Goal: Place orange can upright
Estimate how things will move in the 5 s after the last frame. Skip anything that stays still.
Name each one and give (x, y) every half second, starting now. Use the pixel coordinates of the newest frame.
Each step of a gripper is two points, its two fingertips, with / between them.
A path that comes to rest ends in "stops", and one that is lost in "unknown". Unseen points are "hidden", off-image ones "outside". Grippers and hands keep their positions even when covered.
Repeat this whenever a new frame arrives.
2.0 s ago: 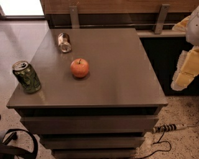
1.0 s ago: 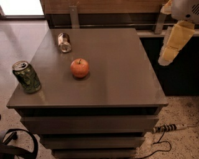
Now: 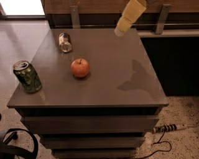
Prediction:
robot gripper: (118, 34)/(134, 0) (98, 24)/(127, 2) (77, 18)/(118, 7) (71, 25)/(112, 13) (65, 32)/(106, 19) (57, 42)/(98, 27) (50, 47)/(89, 31) (47, 47)/(85, 32) (44, 46)/(81, 33) (45, 45)/(81, 33) (47, 43)/(80, 33)

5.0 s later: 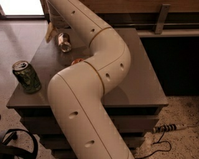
robot gripper: (47, 43)/(80, 33) (47, 43)/(80, 33) (47, 44)/(80, 34) (47, 46)/(80, 36) (47, 46)/(79, 36) (46, 47)/(78, 37) (45, 50)/(76, 39) (54, 50)/(70, 42) (57, 50)/(67, 43) (57, 49)/(67, 42) (58, 48)/(68, 42)

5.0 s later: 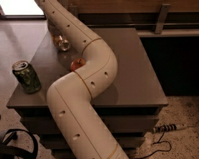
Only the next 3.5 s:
orange can: (62, 41) (65, 36) (69, 31) (72, 25) (72, 19) (72, 13) (70, 8) (67, 17)
robot gripper: (58, 48)/(68, 42) (60, 42)/(71, 36) (64, 37)/(75, 31) (66, 31)/(78, 25) (66, 25)/(78, 18) (66, 20)/(78, 11) (63, 14)/(76, 6) (61, 23)/(73, 15)

